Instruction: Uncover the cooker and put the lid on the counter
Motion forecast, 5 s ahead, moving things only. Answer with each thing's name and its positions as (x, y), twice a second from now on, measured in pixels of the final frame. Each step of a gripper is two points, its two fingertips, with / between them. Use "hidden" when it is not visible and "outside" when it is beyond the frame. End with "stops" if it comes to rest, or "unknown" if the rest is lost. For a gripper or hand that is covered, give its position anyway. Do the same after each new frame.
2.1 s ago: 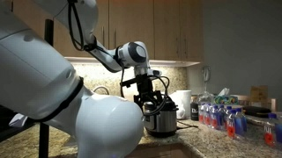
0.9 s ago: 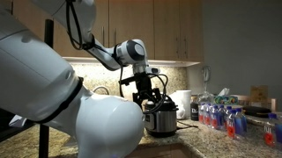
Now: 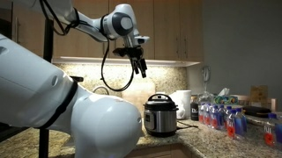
black cooker lid: (160, 103) (160, 103) (160, 103) (160, 103) (160, 103) (160, 103) (160, 103) (160, 103) (159, 103) (157, 101) (154, 102)
silver pressure cooker: (160, 122) (160, 122) (160, 122) (160, 122) (160, 122) (160, 122) (160, 122) (160, 122) (160, 122) (157, 122) (154, 122)
gripper: (145, 78)/(138, 75) (146, 76)/(142, 71) (146, 76)/(142, 71) (160, 87)/(154, 81) (155, 95)/(150, 88) (156, 98)/(155, 90) (157, 97)/(156, 91) (156, 97)/(156, 95) (155, 97)/(154, 96) (150, 97)/(149, 97) (148, 98)/(147, 97)

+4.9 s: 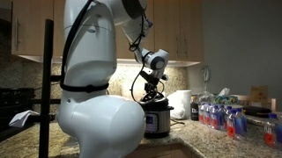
black cooker lid: (154, 102) (155, 103) (154, 102) (153, 96) (154, 89) (161, 84) (173, 84) (188, 92) (199, 100) (203, 105) (232, 116)
gripper: (147, 98)/(147, 97) (150, 98)/(150, 98) (150, 97)/(149, 96) (150, 91)/(150, 91) (151, 84)/(150, 84) (156, 81)/(156, 80) (168, 78)/(168, 77) (185, 84)/(184, 83) (196, 92)/(196, 91) (197, 96)/(196, 95) (225, 105)/(225, 104)

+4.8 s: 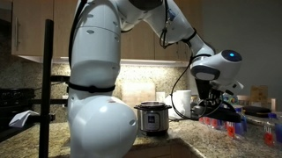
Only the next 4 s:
black cooker lid: (217, 111) (253, 124) (255, 142) (258, 148) (262, 151) (265, 152) stops
gripper: (210, 102)/(210, 101) (241, 113)/(241, 112) (252, 128)/(252, 127) (264, 138)/(264, 137) (259, 147)/(258, 145) (270, 156)/(264, 144) outside/(251, 142) (252, 145)/(237, 126) (231, 104)/(211, 98)

